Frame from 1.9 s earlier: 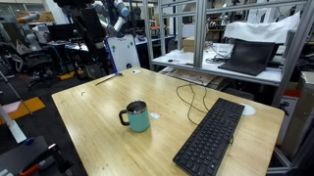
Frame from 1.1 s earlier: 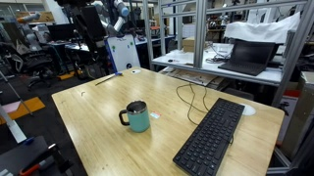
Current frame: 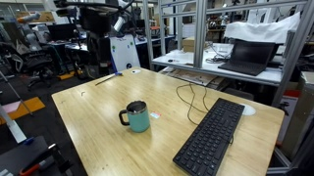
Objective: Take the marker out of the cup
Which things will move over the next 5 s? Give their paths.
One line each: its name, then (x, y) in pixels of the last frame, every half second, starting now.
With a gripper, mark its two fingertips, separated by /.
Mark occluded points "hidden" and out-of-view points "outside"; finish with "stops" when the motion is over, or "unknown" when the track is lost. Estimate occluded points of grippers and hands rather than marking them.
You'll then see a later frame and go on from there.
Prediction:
gripper: (104, 74)/(96, 66) (120, 71)/(111, 64) (121, 71)/(113, 64) (125, 79)/(118, 71) (135, 84)/(130, 74) (136, 89)/(132, 80) (141, 94)/(133, 84) (147, 100)/(138, 90) (141, 101)/(136, 95) (135, 104)/(131, 98) (132, 109)/(129, 103)

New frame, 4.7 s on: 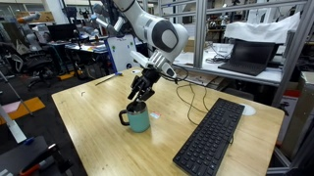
marker: (137, 115) hidden hidden hidden hidden (138, 101) (138, 96) (138, 90) (138, 86) (139, 92) (140, 98)
gripper: (134, 106)/(130, 100) (133, 110)/(129, 104) (134, 111)/(130, 105) (131, 115)/(129, 110) (131, 115)/(130, 112) (131, 104)/(130, 102) (126, 73)/(125, 71) (129, 73)/(128, 72) (133, 88)/(131, 86) (132, 103)/(131, 101) (133, 102)/(131, 98)

